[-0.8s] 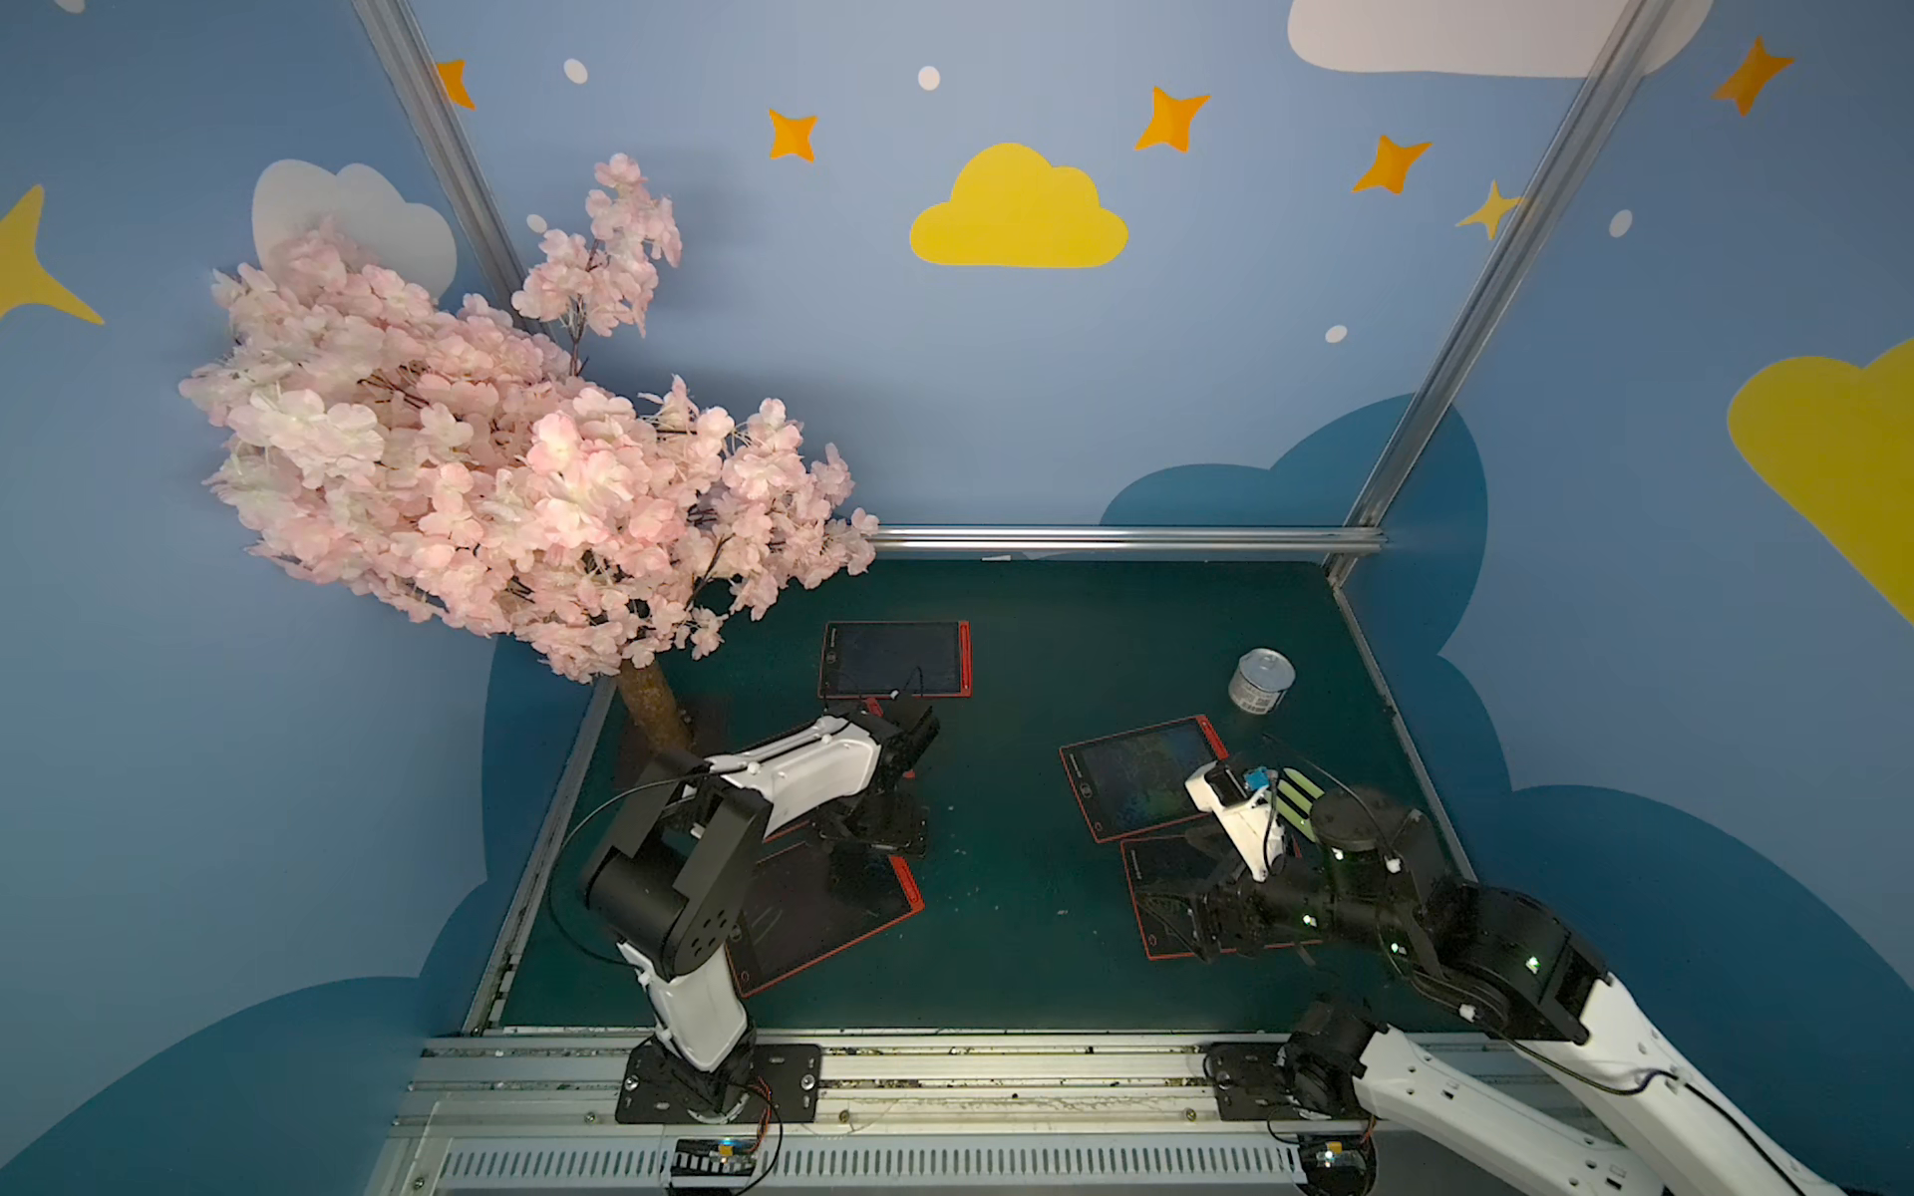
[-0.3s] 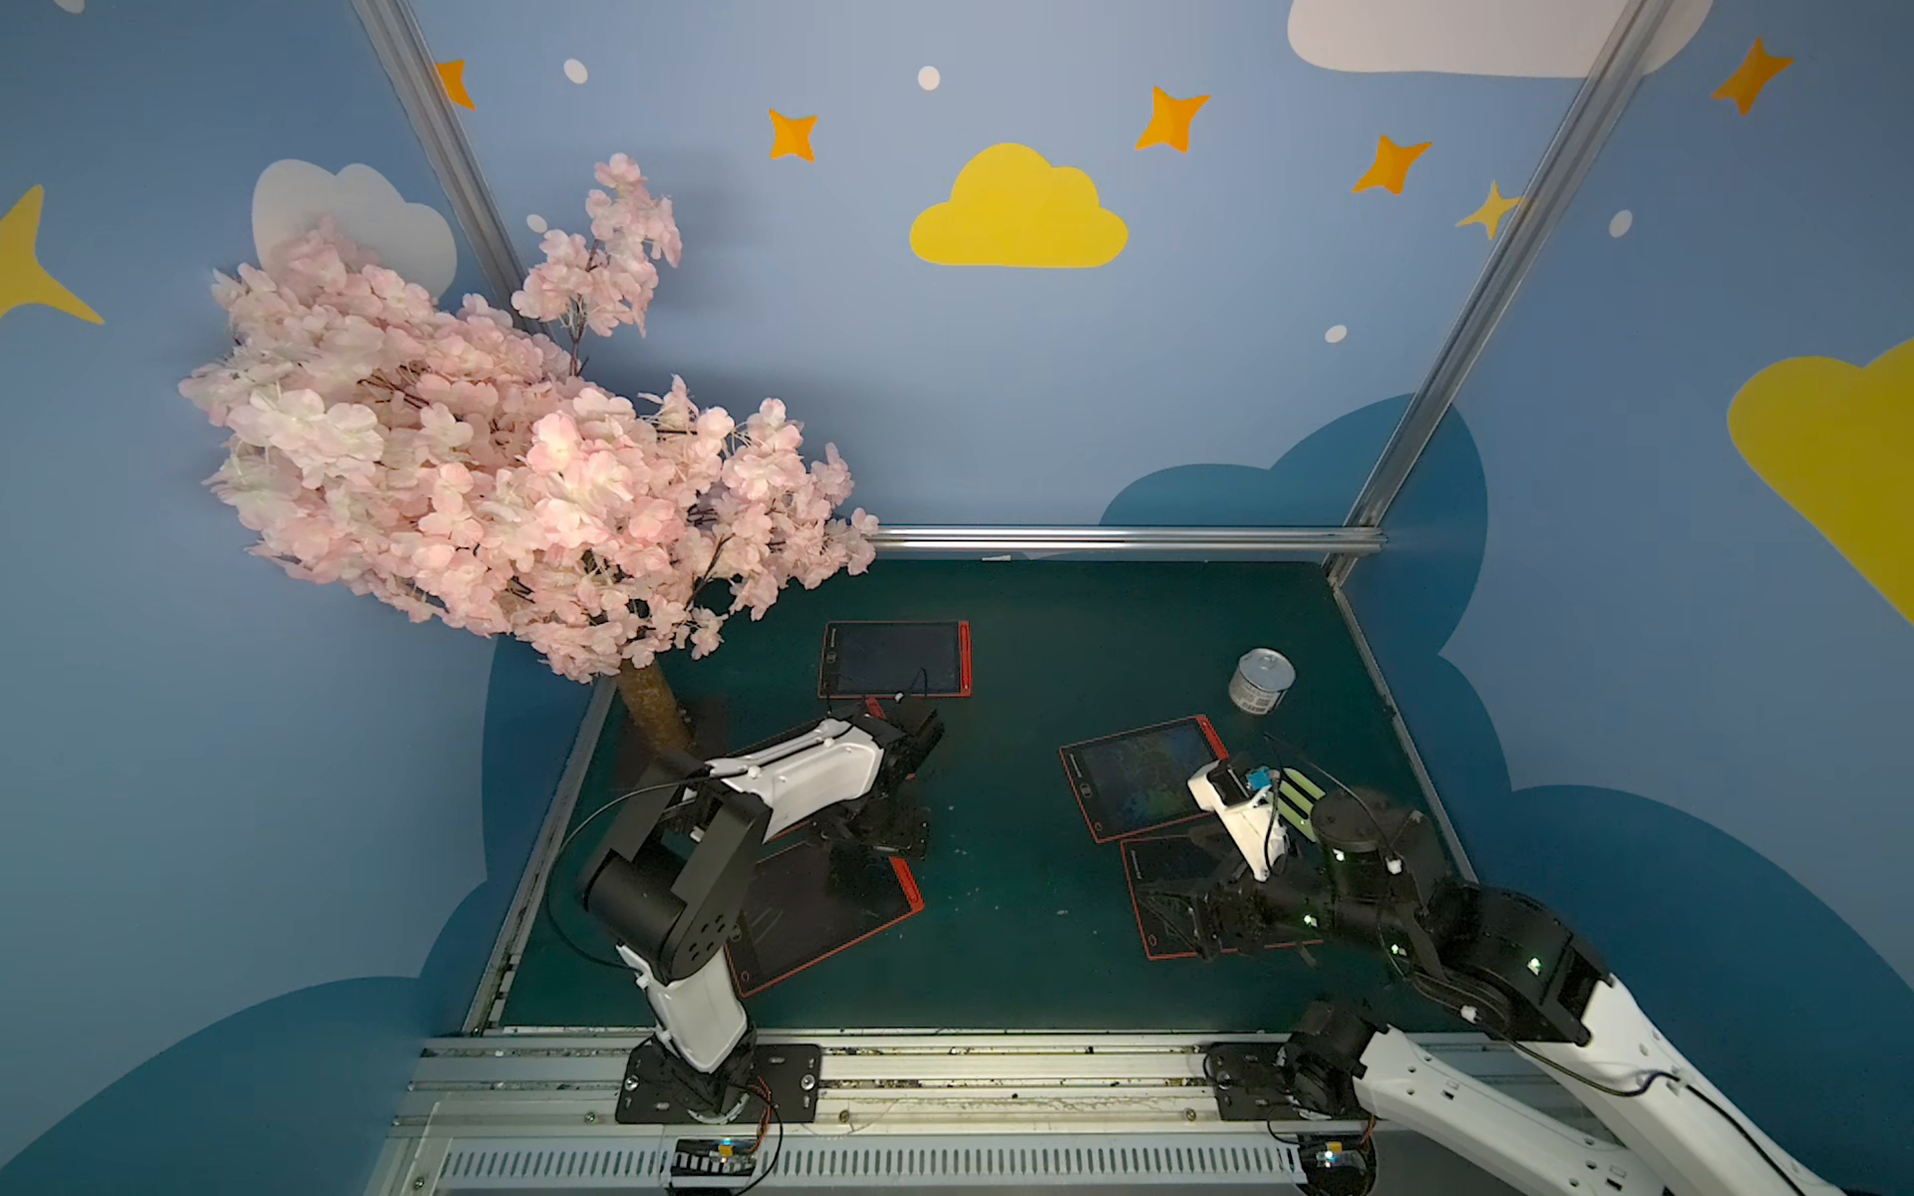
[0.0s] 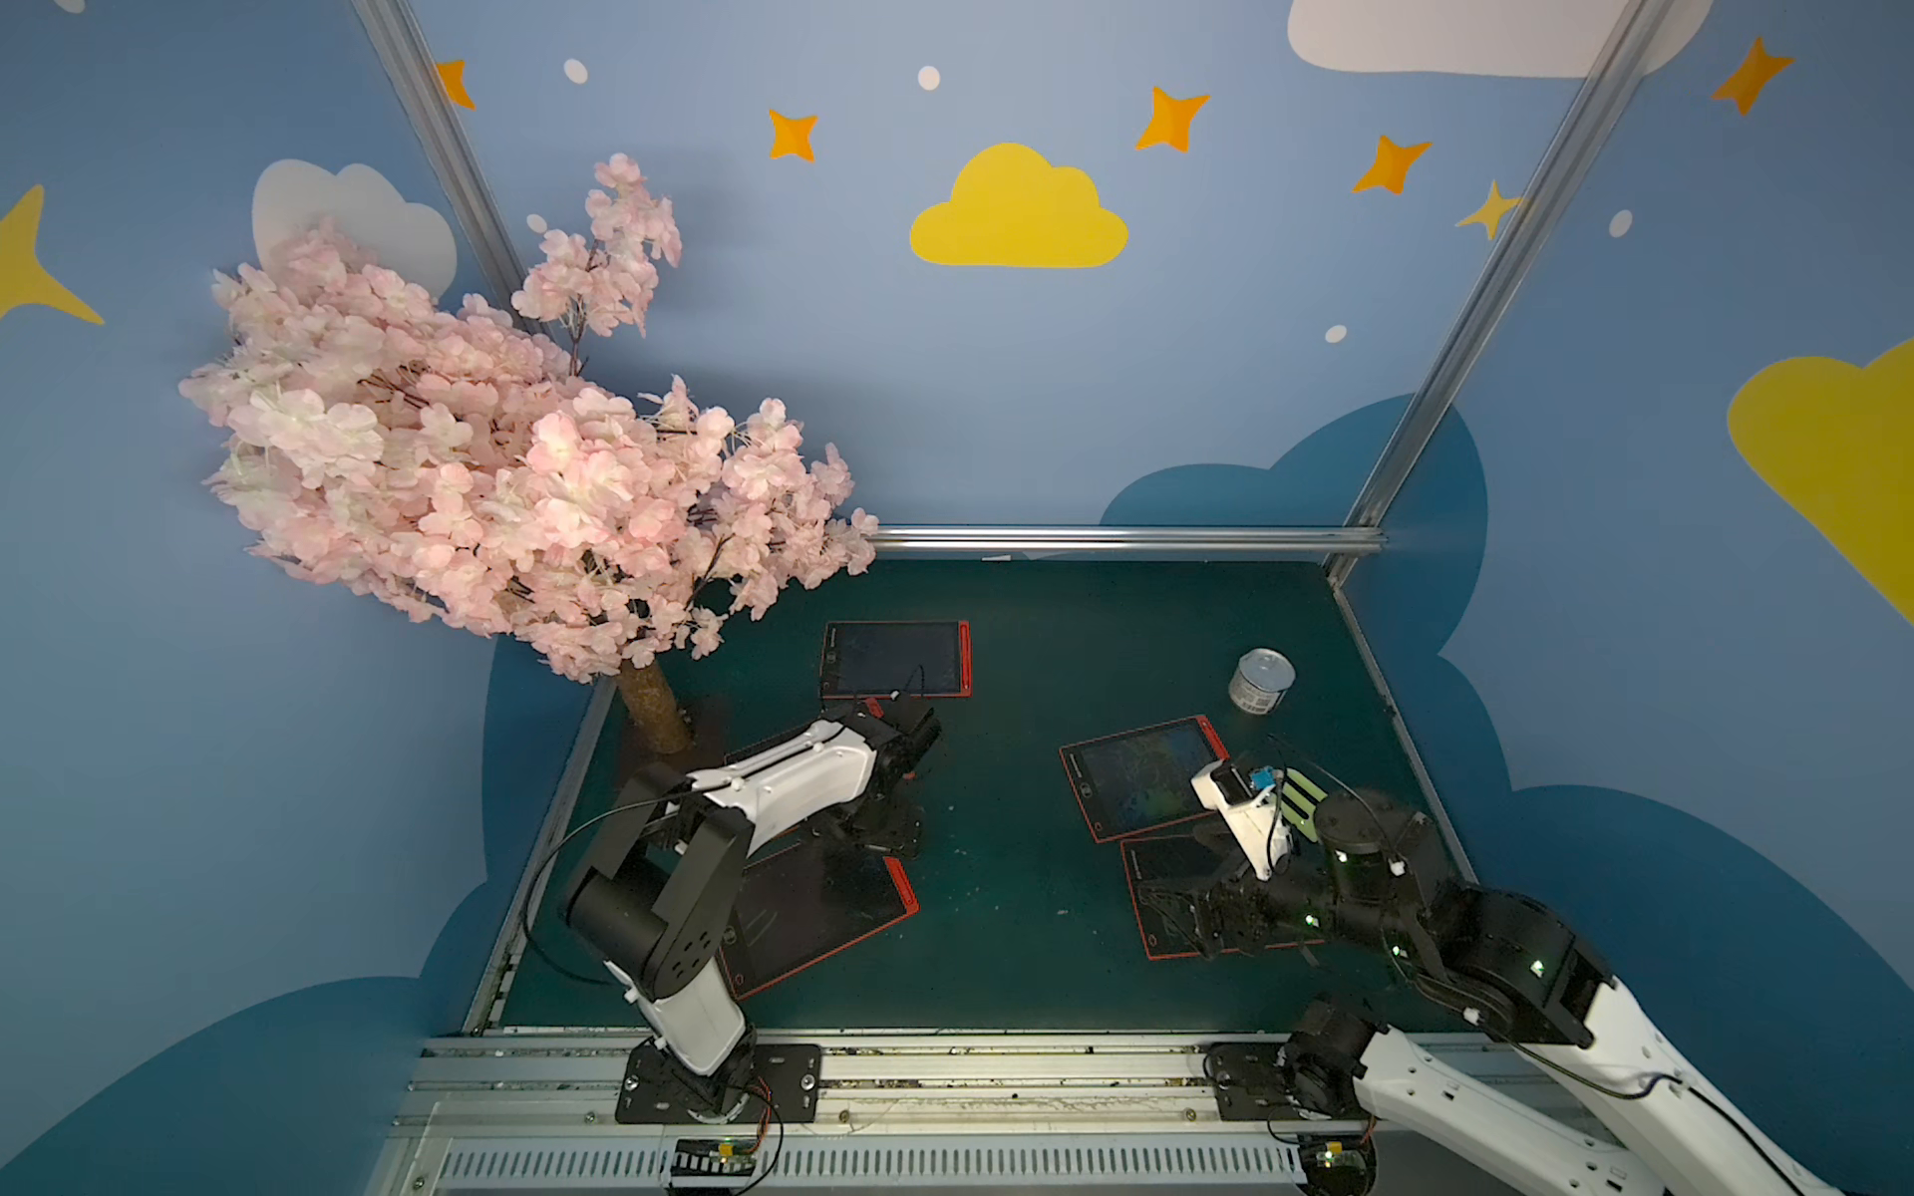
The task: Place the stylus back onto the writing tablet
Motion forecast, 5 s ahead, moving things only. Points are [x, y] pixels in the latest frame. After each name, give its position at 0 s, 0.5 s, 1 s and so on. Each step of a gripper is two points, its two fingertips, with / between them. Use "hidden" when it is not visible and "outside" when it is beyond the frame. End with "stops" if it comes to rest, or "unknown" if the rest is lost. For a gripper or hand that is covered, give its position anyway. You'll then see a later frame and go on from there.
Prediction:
thin red stylus: [882, 846] [873, 843] [871, 858] [870, 859] [866, 854] [862, 852] [854, 845] [840, 828] stops
left gripper: [888, 849]/[903, 840] [880, 844]/[895, 835] [882, 861]/[897, 852] [882, 862]/[897, 853] [878, 857]/[893, 848] [876, 855]/[891, 846] [869, 846]/[884, 837] [865, 828]/[880, 816] [867, 825]/[882, 811] [871, 811]/[882, 783] [864, 799]/[868, 758]
right gripper: [1160, 939]/[1154, 894] [1161, 939]/[1155, 894] [1163, 939]/[1157, 894] [1163, 939]/[1157, 894] [1163, 939]/[1157, 894] [1163, 939]/[1157, 894] [1165, 939]/[1159, 894] [1166, 939]/[1160, 894] [1168, 938]/[1161, 893] [1182, 924]/[1175, 879] [1179, 894]/[1173, 850]

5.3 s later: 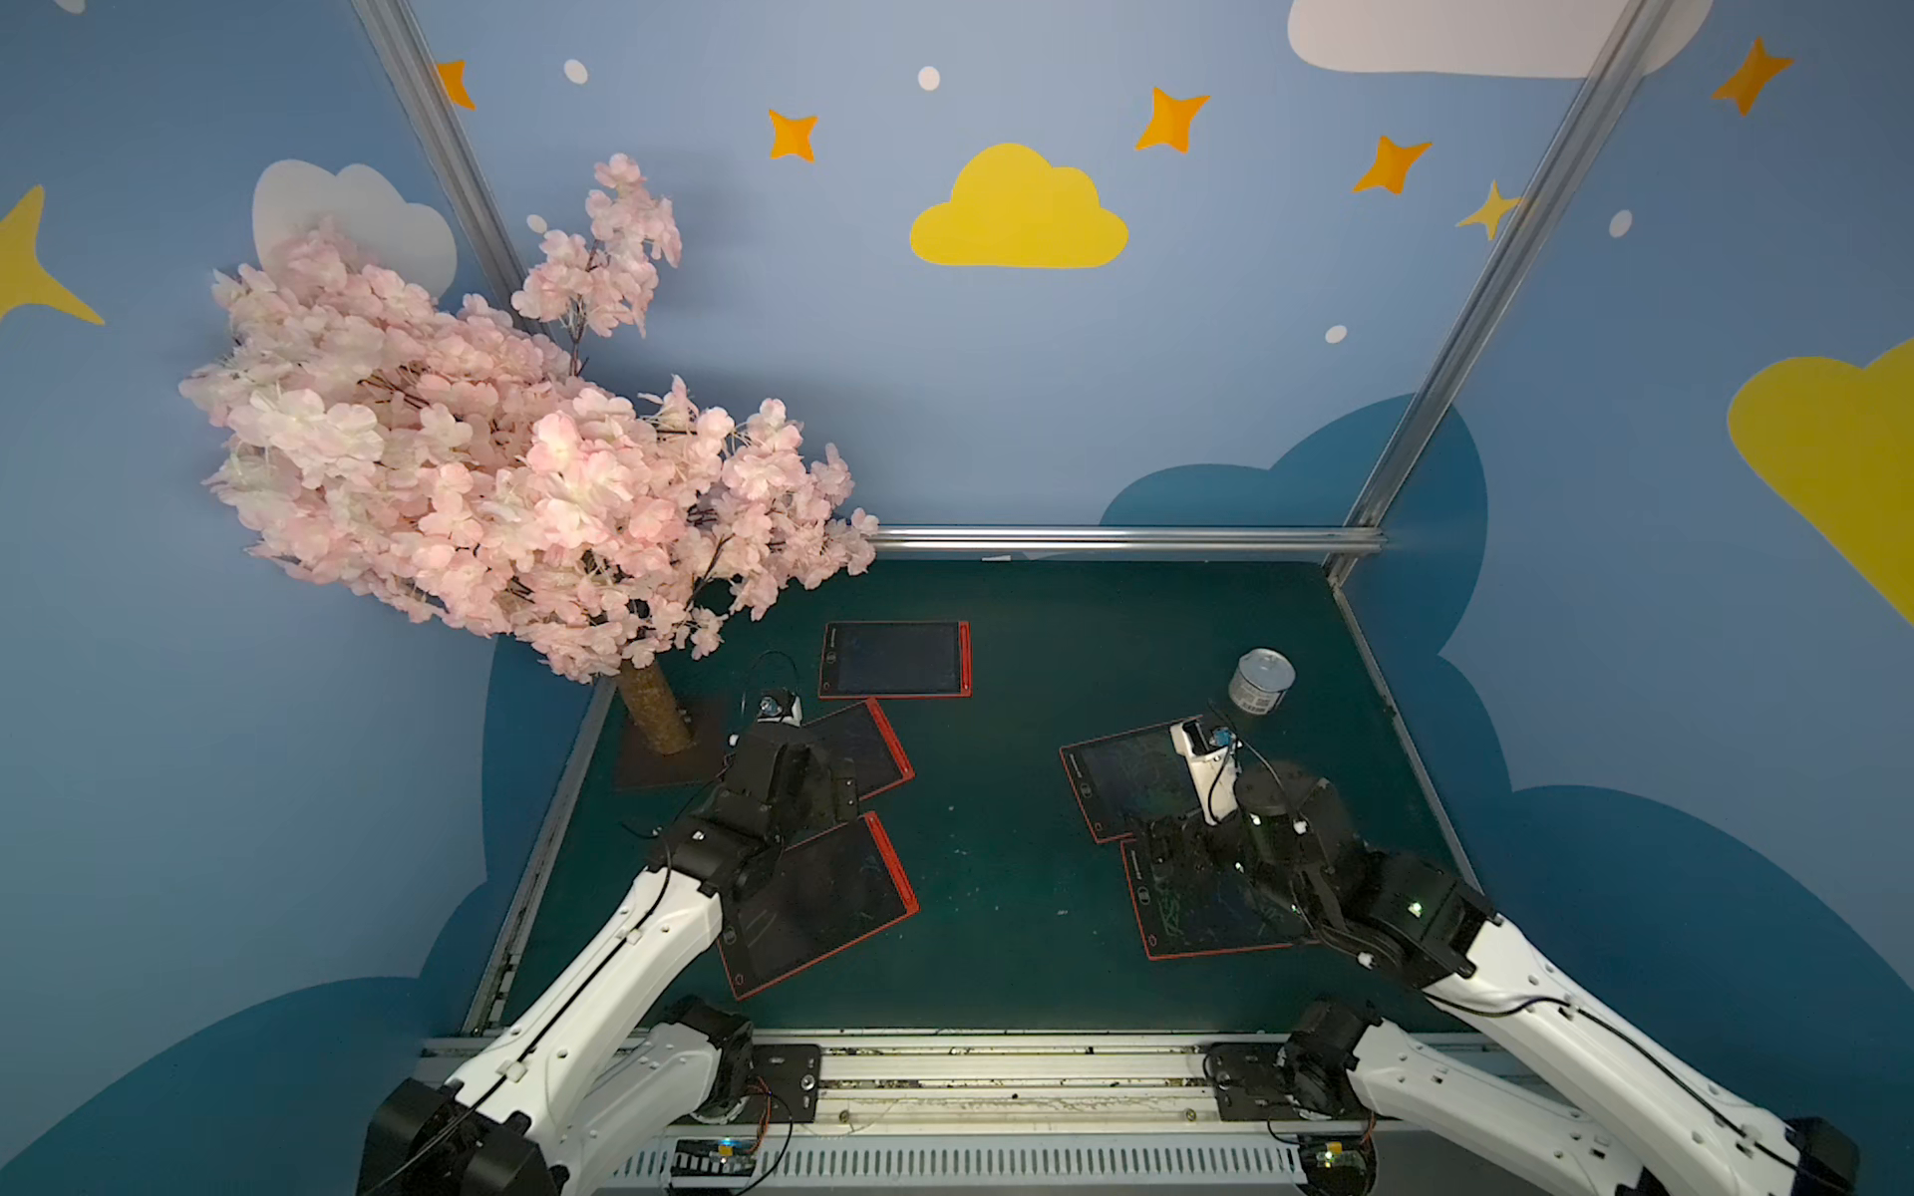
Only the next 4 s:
left gripper: [846, 813]/[846, 774] [804, 813]/[804, 777] [813, 801]/[810, 768] [813, 791]/[809, 758] stops
right gripper: [1145, 876]/[1142, 834] [1128, 825]/[1124, 786] [1157, 801]/[1151, 765] [1194, 786]/[1191, 752] [1222, 775]/[1222, 742] [1228, 778]/[1228, 746] [1222, 779]/[1222, 747] stops

